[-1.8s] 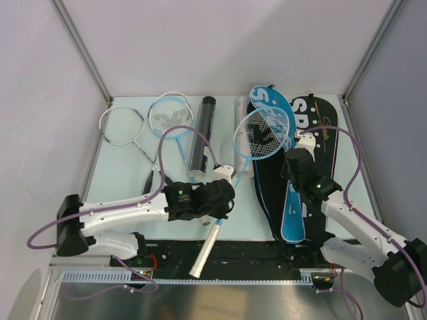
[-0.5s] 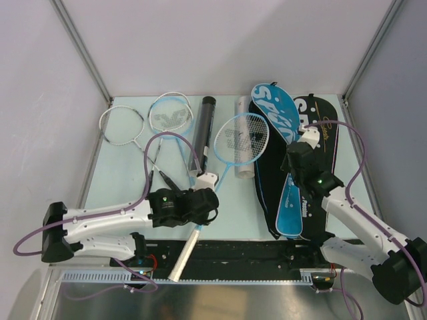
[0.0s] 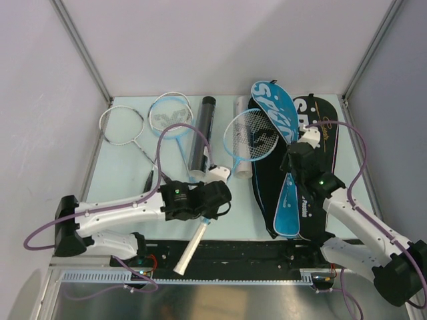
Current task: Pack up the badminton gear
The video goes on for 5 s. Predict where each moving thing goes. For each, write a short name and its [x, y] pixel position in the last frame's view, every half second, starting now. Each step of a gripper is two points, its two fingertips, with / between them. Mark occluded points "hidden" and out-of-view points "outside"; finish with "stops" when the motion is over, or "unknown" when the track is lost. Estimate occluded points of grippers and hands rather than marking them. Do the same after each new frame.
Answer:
blue badminton racket: [232, 172] [243, 163] [253, 155] [251, 163] [255, 160] [257, 162] [256, 157] [256, 155] [257, 155] [253, 161] [253, 165]
blue racket bag: [276, 159] [272, 160] [277, 158] [276, 160] [276, 161] [276, 166] [269, 168] [263, 169] [261, 170] stops
robot's left gripper: [215, 207]/[215, 207] [228, 196]/[228, 196] [241, 186]/[241, 186] [234, 192]/[234, 192] [236, 188]/[236, 188] [242, 187]/[242, 187] [247, 180]/[247, 180] [250, 176]/[250, 176] [255, 169]/[258, 169] [244, 167]/[255, 167] [215, 196]/[227, 199]
robot's right gripper: [286, 156]/[286, 156] [279, 157]/[279, 157] [274, 158]/[274, 158] [275, 158]/[275, 158] [271, 161]/[271, 161] [264, 166]/[264, 166] [259, 171]/[259, 171] [257, 173]/[257, 173] [259, 175]/[259, 175] [266, 172]/[266, 172] [266, 174]/[266, 174]

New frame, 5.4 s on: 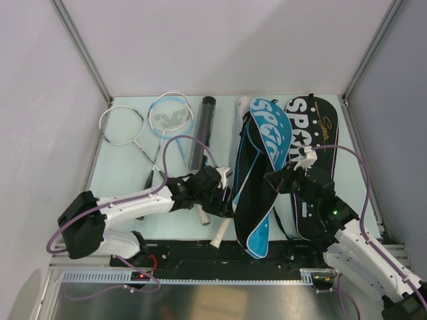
blue badminton racket: [252, 166] [258, 170] [262, 171] [262, 168] [256, 167] [257, 167] [259, 164] [260, 163] [262, 163] stops
blue racket bag: [260, 174] [265, 177] [267, 178] [263, 176] [251, 181] [253, 182] [255, 182] [256, 181] stops
black shuttlecock tube: [202, 136] [202, 136] [202, 136] [202, 136] [202, 136] [202, 136] [202, 136] [202, 136] [202, 136] [203, 136] [212, 137]
robot's left gripper: [223, 212]/[233, 215] [237, 220]/[238, 220] [241, 212]/[241, 212] [257, 216]/[257, 216] [264, 205]/[264, 205] [253, 198]/[260, 199] [190, 162]/[198, 160] [191, 188]/[198, 186] [192, 193]/[200, 192] [192, 191]/[199, 191] [189, 188]/[193, 187]
robot's right gripper: [266, 175]/[266, 175] [266, 176]/[266, 176] [264, 184]/[264, 184] [263, 185]/[263, 185] [261, 186]/[261, 186] [264, 186]/[264, 186] [268, 184]/[268, 184] [272, 183]/[272, 183] [274, 183]/[274, 183] stops

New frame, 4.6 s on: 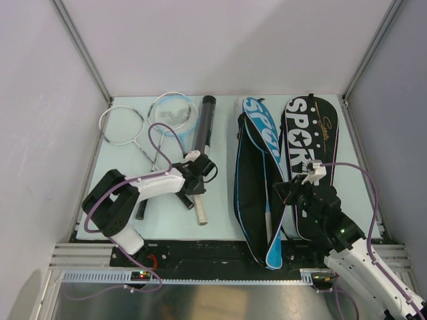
blue badminton racket: [185, 148] [185, 143] [186, 139] [185, 143] [185, 147] [187, 147] [186, 147] [187, 147] [186, 147] [188, 154] [195, 155]
black shuttlecock tube: [203, 136] [214, 137] [226, 139] stops
robot's left gripper: [193, 191]/[197, 190] [188, 185]/[193, 184] [187, 175]/[191, 174] [184, 176]/[189, 174] [186, 192]/[190, 191] [185, 190]/[194, 188] [182, 177]/[189, 176] [188, 174]/[188, 174] [189, 167]/[189, 167] [185, 175]/[185, 175] [189, 178]/[189, 178]

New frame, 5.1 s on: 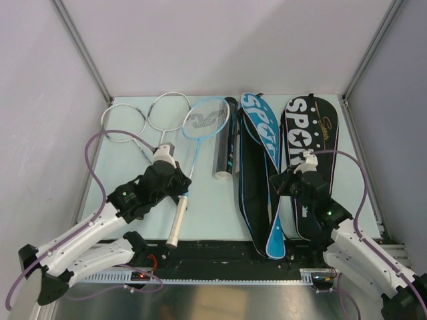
blue badminton racket: [197, 155] [205, 167] [213, 168] [212, 171] [212, 172] [206, 175] [203, 176] [201, 177] [202, 176] [208, 171] [230, 169]
robot's left gripper: [189, 180]/[189, 180] [191, 197]/[191, 197] [197, 200]/[197, 200] [197, 202]/[197, 202] [194, 202]/[194, 202] [188, 203]/[188, 203] [182, 204]/[182, 204] [178, 206]/[178, 206] [178, 207]/[178, 207] [186, 198]/[186, 198] [216, 190]/[216, 190]
robot's right gripper: [271, 177]/[271, 177] [272, 171]/[272, 171] [271, 170]/[271, 170] [271, 170]/[271, 170] [270, 169]/[270, 169] [270, 169]/[270, 169] [270, 168]/[270, 168] [271, 167]/[271, 167] [271, 167]/[271, 167] [266, 168]/[266, 168] [263, 167]/[263, 167]

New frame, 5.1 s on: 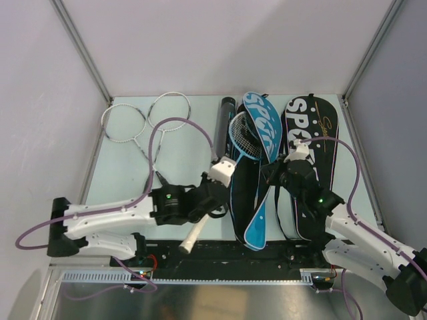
blue badminton racket: [260, 159] [259, 162] [258, 165] [258, 165] [263, 162] [258, 160] [260, 162] [261, 164] [262, 167] stops
blue badminton racket: [233, 169] [246, 167] [251, 169] [251, 169] [256, 164] [253, 160] [258, 162] [259, 165] [261, 168] stops
blue racket bag: [255, 169] [255, 173] [252, 175] [253, 175] [257, 172] [252, 171] [252, 173] [253, 176] [255, 179] [256, 182] [257, 183]
robot's left gripper: [221, 189]/[221, 189] [245, 181]/[246, 181] [235, 193]/[246, 196] [244, 208]/[252, 209] [249, 199]/[250, 199] [248, 187]/[249, 187] [250, 186]/[251, 186] [241, 182]/[251, 181] [216, 163]/[228, 162] [228, 161]/[239, 161] [240, 163]/[240, 163]
robot's right gripper: [262, 167]/[262, 167] [261, 170]/[261, 170] [263, 172]/[263, 172] [262, 174]/[262, 174] [262, 175]/[262, 175] [258, 175]/[258, 175] [257, 174]/[257, 174] [256, 177]/[256, 177] [262, 183]/[262, 183] [264, 185]/[264, 185] [265, 186]/[265, 186]

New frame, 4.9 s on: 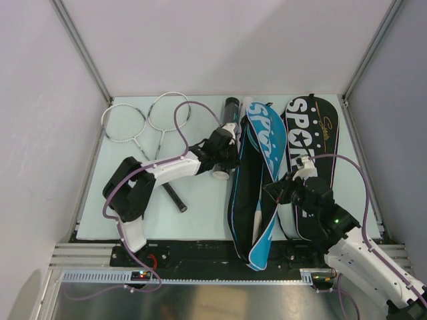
blue racket bag: [257, 183] [258, 182] [258, 182] [258, 182] [257, 182] [259, 183] [263, 185] [267, 188] stops
robot's left gripper: [240, 163]/[240, 163] [248, 157]/[248, 157] [253, 156]/[253, 156] [257, 153]/[257, 153] [256, 152]/[256, 152] [256, 152]/[256, 152] [246, 131]/[254, 131] [224, 112]/[233, 114] [238, 125]/[244, 126] [237, 126]/[245, 127] [247, 148]/[254, 149]
robot's right gripper: [265, 186]/[265, 186] [264, 186]/[267, 186] [255, 186]/[266, 187] [248, 184]/[263, 184] [243, 182]/[262, 182] [249, 183]/[262, 182] [264, 181]/[264, 181] [270, 186]/[270, 186] stops

